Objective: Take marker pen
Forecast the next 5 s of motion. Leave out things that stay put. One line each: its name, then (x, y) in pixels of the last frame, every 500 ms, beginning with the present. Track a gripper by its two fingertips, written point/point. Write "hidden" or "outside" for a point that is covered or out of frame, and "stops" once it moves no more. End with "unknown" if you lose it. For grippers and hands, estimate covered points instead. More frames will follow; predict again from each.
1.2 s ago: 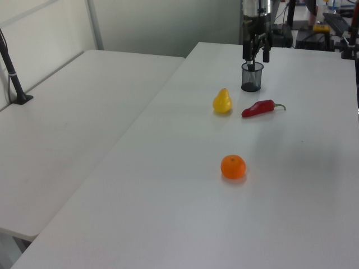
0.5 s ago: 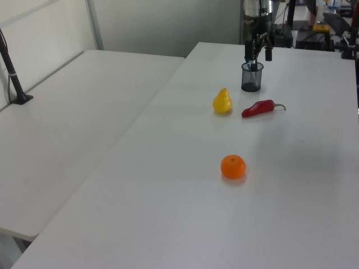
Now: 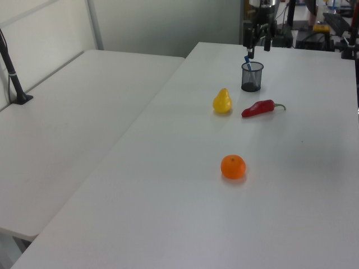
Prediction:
blue and white marker pen: (252, 72) (252, 72) (252, 72) (252, 72) (252, 72) (253, 72) (254, 71) (250, 58) (252, 48) (255, 48) (254, 73)
gripper: (265, 52)/(251, 58) (264, 38)/(248, 42) (266, 39)/(250, 42) (264, 52)/(248, 56) (257, 57)/(245, 60) (252, 56)/(245, 57) (250, 57)/(247, 57) (247, 45)/(244, 45) (248, 13)/(245, 13) (248, 33)/(245, 34) (243, 56)/(239, 57)

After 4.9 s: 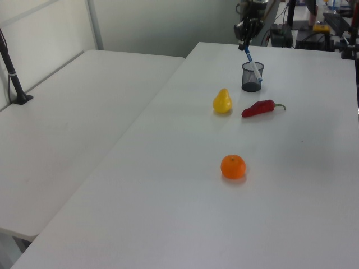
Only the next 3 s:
blue and white marker pen: (254, 64) (254, 99) (257, 122) (258, 133) stops
gripper: (244, 50)/(241, 50) (239, 85)/(237, 86) (239, 116)/(237, 118) (241, 121)/(236, 129) (242, 113)/(232, 126) (244, 83)/(232, 94) (255, 64)/(242, 73)

